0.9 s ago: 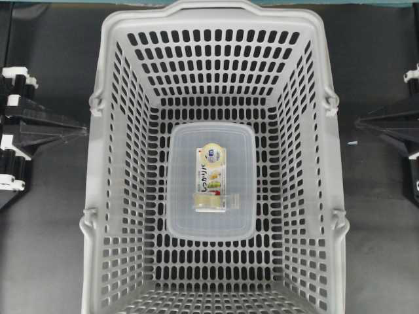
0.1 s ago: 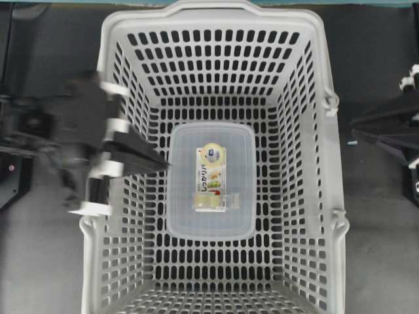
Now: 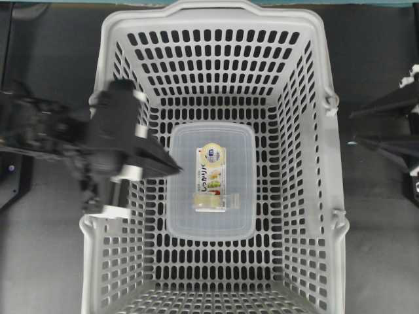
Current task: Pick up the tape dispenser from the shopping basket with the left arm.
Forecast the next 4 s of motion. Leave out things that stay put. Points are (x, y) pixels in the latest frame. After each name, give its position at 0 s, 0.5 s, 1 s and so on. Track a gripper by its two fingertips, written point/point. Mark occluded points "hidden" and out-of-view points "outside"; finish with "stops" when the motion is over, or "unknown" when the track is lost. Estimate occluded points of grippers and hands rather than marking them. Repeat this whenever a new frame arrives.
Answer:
clear tape dispenser: (216, 201) (216, 201) (216, 201) (216, 201) (226, 190) (221, 174) stops
left gripper: (183, 168)/(181, 172) (192, 164)/(187, 195) (212, 165)/(207, 218) (209, 189)/(207, 211) (217, 179)/(215, 200) (214, 162)/(211, 187) stops
right gripper: (349, 116)/(353, 138) (350, 109)/(356, 146) stops

